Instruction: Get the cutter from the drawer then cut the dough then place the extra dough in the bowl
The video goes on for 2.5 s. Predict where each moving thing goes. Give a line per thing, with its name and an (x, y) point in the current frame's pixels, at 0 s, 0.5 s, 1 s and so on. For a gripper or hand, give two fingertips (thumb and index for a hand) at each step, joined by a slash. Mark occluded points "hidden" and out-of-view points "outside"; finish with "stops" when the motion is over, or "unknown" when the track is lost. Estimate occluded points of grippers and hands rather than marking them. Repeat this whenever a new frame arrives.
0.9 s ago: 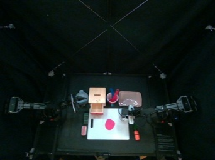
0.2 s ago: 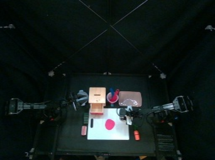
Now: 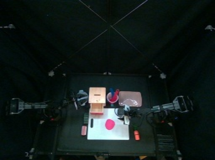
left gripper: (85, 94)/(88, 100) (88, 86)/(91, 93) (92, 84)/(94, 89) (94, 84)/(95, 90) stops
right gripper: (118, 113)/(118, 119) (111, 114)/(112, 120) (104, 116)/(105, 122) (100, 117)/(100, 123) (98, 116)/(99, 123) (98, 113)/(98, 120)
hand on the left: outside (72, 159)/(70, 156) (76, 158)/(74, 151) (78, 156)/(74, 149) (79, 157)/(74, 150) (79, 157)/(75, 151)

